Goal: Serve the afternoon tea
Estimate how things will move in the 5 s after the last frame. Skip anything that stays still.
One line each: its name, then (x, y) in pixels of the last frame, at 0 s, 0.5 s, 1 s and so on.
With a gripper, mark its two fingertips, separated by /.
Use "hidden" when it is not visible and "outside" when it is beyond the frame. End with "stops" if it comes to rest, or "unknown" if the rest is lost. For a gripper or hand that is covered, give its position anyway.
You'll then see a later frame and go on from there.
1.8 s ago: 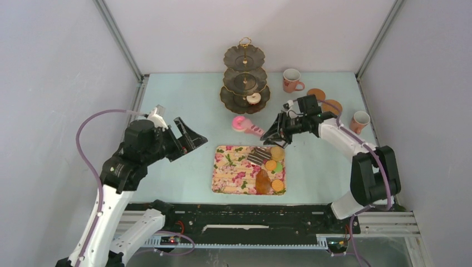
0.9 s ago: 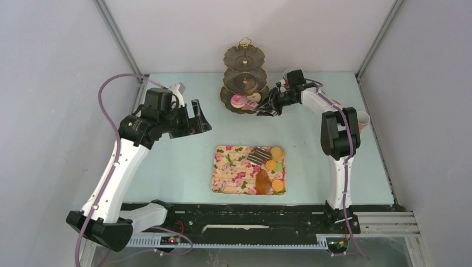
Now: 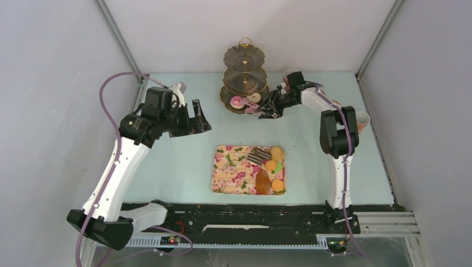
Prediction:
pink paw-shaped tongs: (257, 110) (266, 118) (284, 144) (296, 160) stops
robot's left gripper: (190, 130)/(210, 127) (189, 130)/(209, 127) (190, 140)/(207, 134) (191, 145)/(207, 138) (193, 143)/(208, 135) (195, 140)/(211, 132) stops
robot's right gripper: (256, 112)/(259, 117) (263, 119)/(266, 123) (285, 153)/(289, 155) (294, 168)/(298, 172) (296, 170)/(301, 174) (293, 171)/(298, 175) (291, 171)/(297, 175) (288, 169)/(294, 173) (289, 168)/(293, 171) stops

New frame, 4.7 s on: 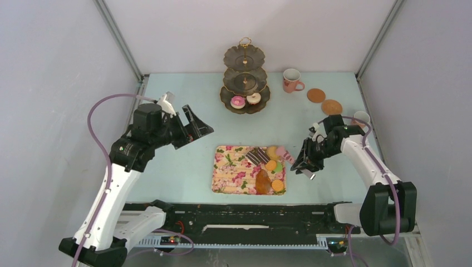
pink paw-shaped tongs: (295, 162) (294, 162) (292, 162) (289, 159) (289, 158) (290, 156) (285, 112) (280, 90) (274, 85) (269, 80) (277, 79)
round tan biscuit: (273, 153) (273, 153) (273, 153) (273, 153) (274, 153) (274, 148) (269, 102) (264, 81) (258, 78) (252, 75) (251, 74)
robot's left gripper: (196, 137)/(212, 129) (197, 138)/(213, 129) (197, 138)/(214, 130) (197, 136)/(214, 128) (196, 137)/(213, 129) (196, 137)/(213, 129) (196, 136)/(213, 128) (195, 127)/(214, 122) stops
robot's right gripper: (292, 169)/(295, 172) (291, 170)/(296, 173) (289, 169)/(295, 173) (286, 166)/(293, 171) (287, 165)/(289, 166) (289, 164)/(291, 165) (283, 120)/(285, 121) (274, 91)/(275, 92) (265, 86)/(267, 89) (263, 82)/(266, 87) (271, 85)/(275, 89)

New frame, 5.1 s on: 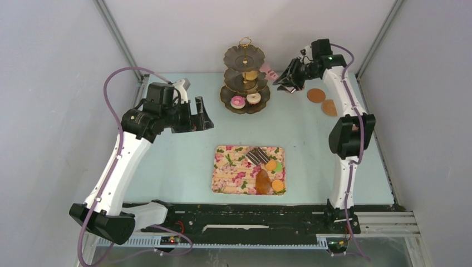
pink paw-shaped tongs: (278, 79) (301, 121) (279, 152) (277, 156) (276, 155) (275, 154) (276, 152) (277, 149) (277, 129) (283, 109) (281, 97)
striped chocolate cake slice: (257, 156) (257, 156) (257, 156) (257, 156) (257, 156) (256, 156) (254, 154) (251, 149) (247, 122) (257, 100) (258, 91)
robot's left gripper: (192, 127)/(212, 125) (198, 135)/(216, 130) (201, 148)/(217, 143) (201, 147)/(218, 141) (201, 145)/(218, 140) (201, 145)/(219, 139) (202, 144)/(220, 139) (203, 143)/(220, 137) (203, 142)/(221, 137) (204, 136)/(222, 132) (204, 133)/(223, 130)
robot's right gripper: (274, 85)/(277, 89) (296, 128)/(300, 131) (279, 161)/(284, 159) (279, 163)/(286, 160) (277, 162)/(283, 159) (278, 160)/(282, 158) (279, 159)/(282, 158) (279, 157)/(282, 157) (275, 135)/(277, 137) (279, 114)/(281, 117) (281, 95)/(283, 98)

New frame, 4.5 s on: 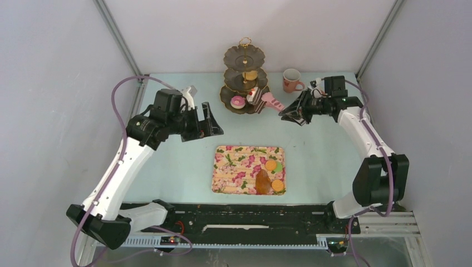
pink paw-shaped tongs: (283, 109) (281, 97) (280, 85) (277, 83) (275, 86) (270, 87) (272, 85) (276, 84) (267, 108) (255, 106) (267, 104)
striped chocolate cake slice: (257, 100) (258, 90) (259, 81) (258, 79) (254, 82) (249, 86) stops
robot's right gripper: (279, 114)/(281, 117) (281, 95)/(284, 98) (276, 86)/(279, 89) (273, 89)/(275, 92) (271, 91)/(274, 93) (267, 94)/(270, 96) (267, 91)/(272, 94) (272, 90)/(276, 93) (265, 114)/(268, 116) (251, 111)/(254, 113) (255, 110)/(257, 113)

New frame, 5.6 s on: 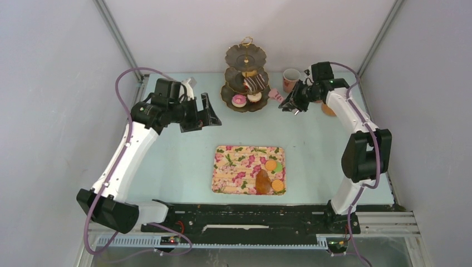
pink paw-shaped tongs: (285, 102) (282, 133) (280, 172) (279, 181) (274, 183) (272, 186) (272, 186) (271, 165) (261, 119) (252, 104) (245, 90)
brown croissant: (263, 182) (263, 182) (263, 182) (263, 182) (263, 182) (263, 182) (264, 181) (260, 155) (247, 103) (241, 91) (235, 80)
robot's left gripper: (202, 128)/(220, 123) (203, 127)/(221, 122) (208, 142)/(223, 136) (209, 149)/(225, 142) (210, 149)/(225, 142) (211, 148)/(226, 141) (211, 146)/(227, 139) (211, 147)/(227, 140) (211, 145)/(227, 139) (201, 139)/(220, 136) (195, 139)/(214, 137)
robot's right gripper: (280, 108)/(282, 109) (278, 131)/(281, 131) (282, 183)/(285, 181) (282, 189)/(288, 187) (277, 191)/(284, 188) (276, 194)/(284, 190) (277, 194)/(282, 191) (279, 182)/(282, 181) (256, 125)/(259, 126) (239, 101)/(242, 102) (244, 98)/(246, 99)

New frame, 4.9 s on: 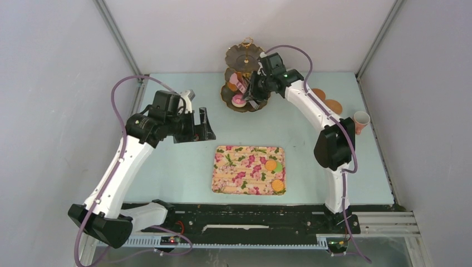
pink paw-shaped tongs: (245, 91) (244, 89) (247, 89) (258, 118) (265, 136) (270, 150) (275, 163) (275, 165) (278, 154) (281, 89) (273, 62)
orange macaron: (271, 165) (271, 165) (271, 165) (271, 165) hidden hidden hidden hidden hidden (271, 70) (265, 46)
robot's left gripper: (195, 139)/(215, 137) (194, 139)/(214, 137) (195, 139)/(214, 138) (197, 141)/(216, 138) (202, 155)/(217, 148) (202, 153)/(217, 146) (202, 154)/(218, 146) (203, 154)/(218, 147) (204, 154)/(219, 146) (204, 149)/(220, 142) (199, 141)/(218, 137)
robot's right gripper: (243, 99)/(246, 100) (243, 95)/(248, 97) (245, 95)/(250, 97) (257, 118)/(263, 119) (281, 172)/(287, 169) (285, 175)/(291, 171) (283, 176)/(289, 171) (283, 175)/(287, 171) (280, 164)/(284, 162) (281, 86)/(286, 86) (269, 71)/(273, 71)

